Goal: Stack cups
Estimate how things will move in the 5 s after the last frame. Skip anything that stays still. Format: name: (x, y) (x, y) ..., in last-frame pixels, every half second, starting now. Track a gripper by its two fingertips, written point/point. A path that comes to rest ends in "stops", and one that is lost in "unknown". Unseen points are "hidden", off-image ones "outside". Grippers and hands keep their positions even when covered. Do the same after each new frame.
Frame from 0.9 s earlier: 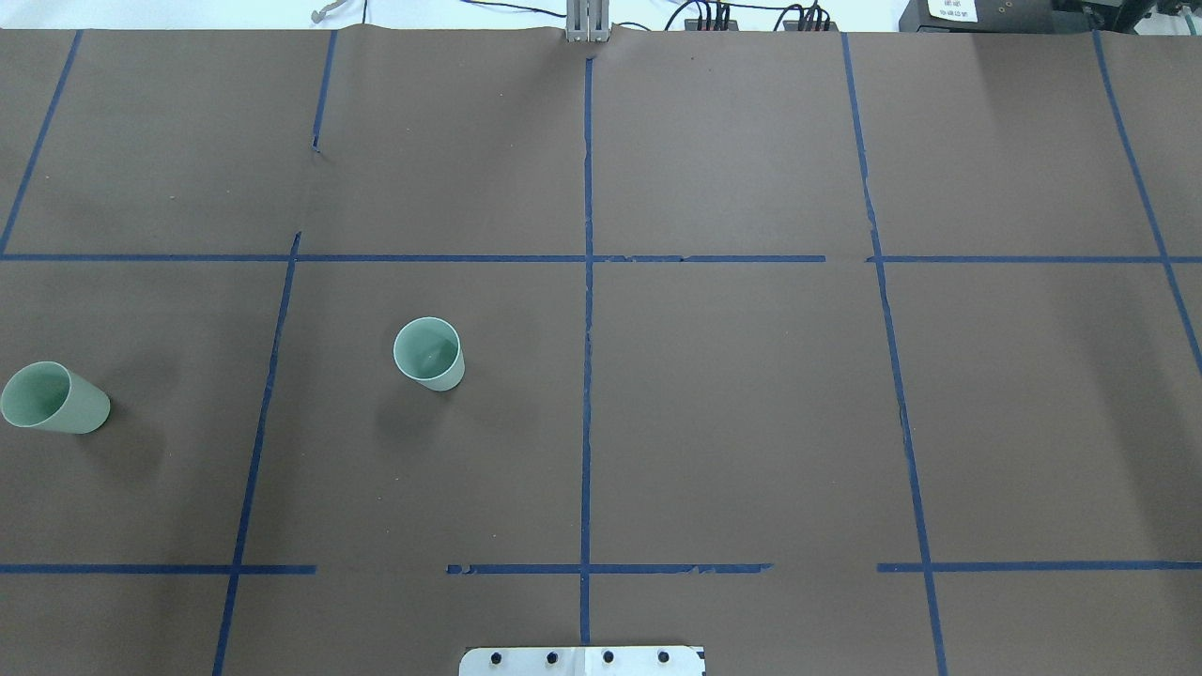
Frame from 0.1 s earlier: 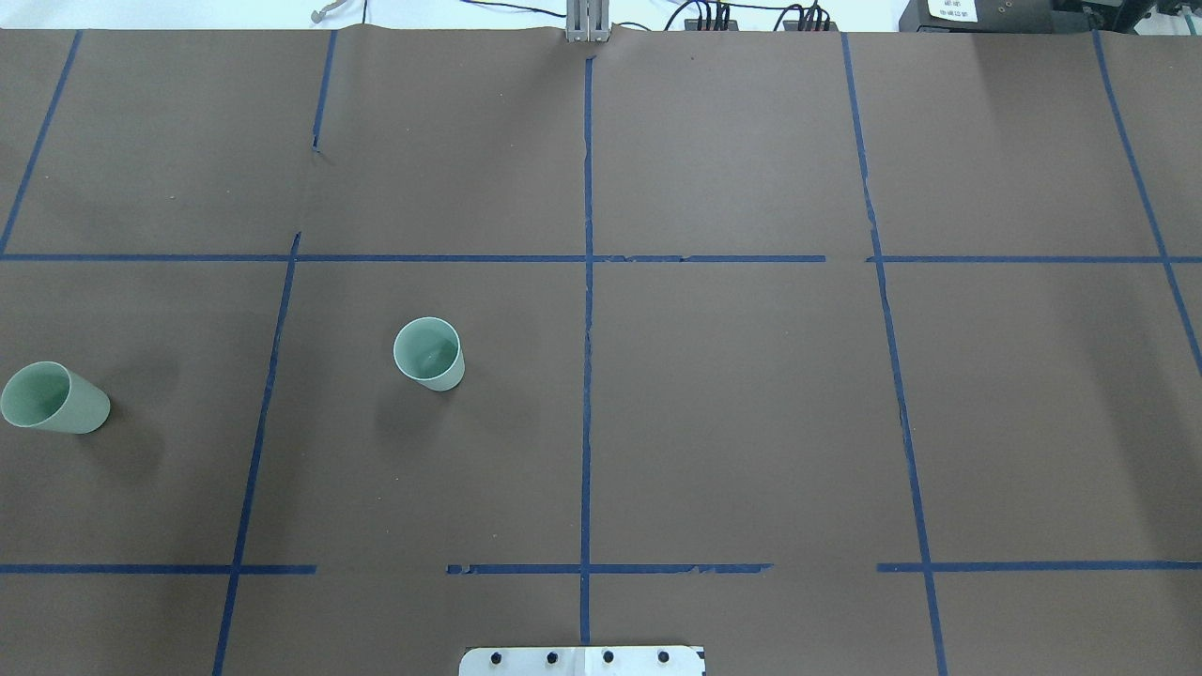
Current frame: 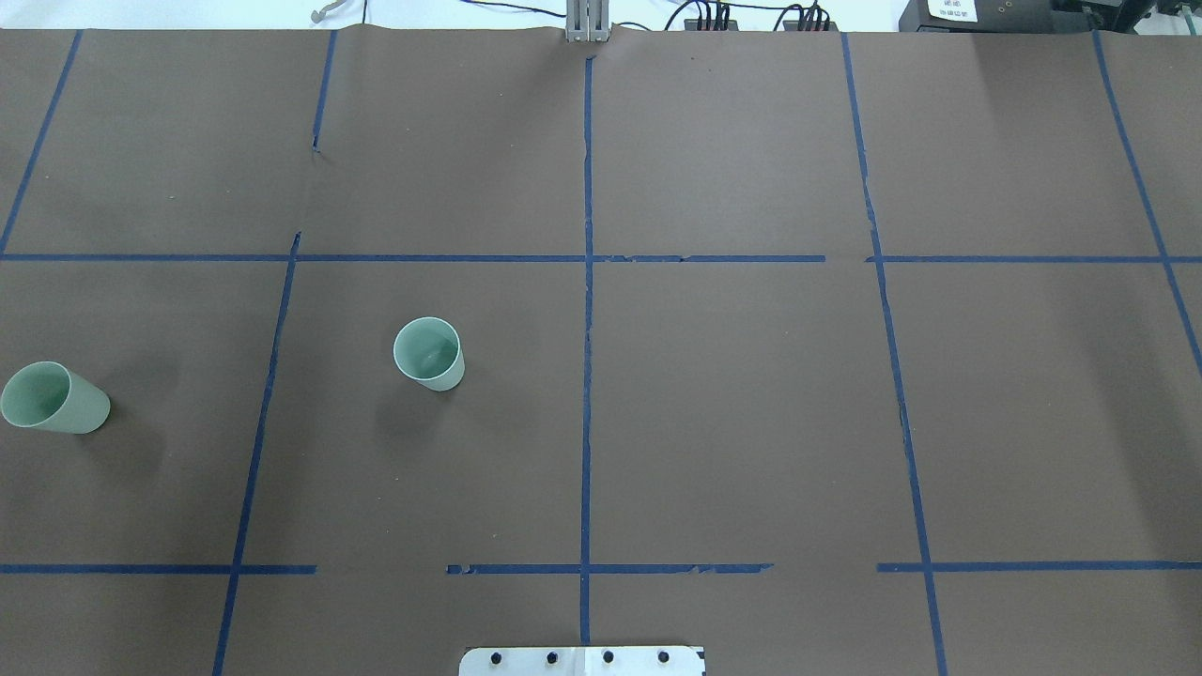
mint green cup: (54, 398) (54, 398) (54, 398) (54, 398) (56, 395) (63, 380) (98, 290) (233, 273) (343, 285) (386, 307) (413, 325)
black robot gripper: outside outside outside outside (34, 391)/(7, 404) (29, 378)/(20, 384) (63, 293)/(54, 299) (200, 277)/(190, 283) (313, 290)/(304, 298) (360, 314)/(350, 321) (387, 332)/(379, 340)

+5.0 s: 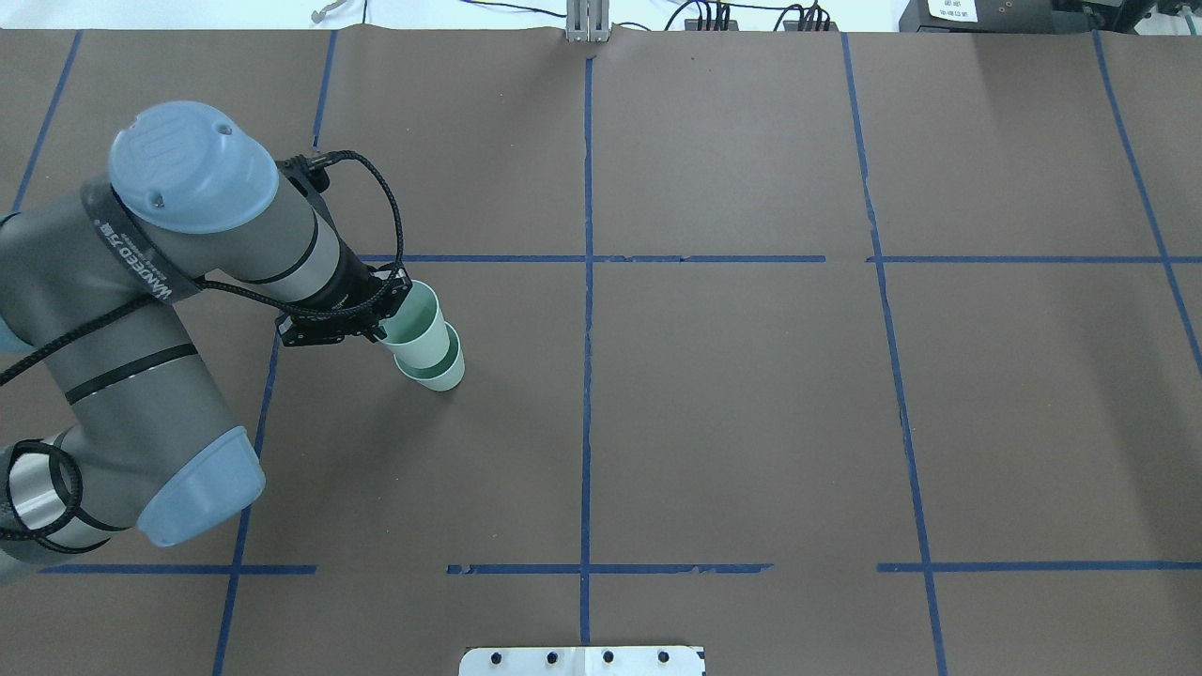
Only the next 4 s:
mint green cup: (413, 325) (424, 348) stops
black robot gripper: (387, 332)/(379, 340) (398, 322)/(356, 343) (371, 300)/(289, 336) (137, 279)/(98, 296) outside outside outside outside outside

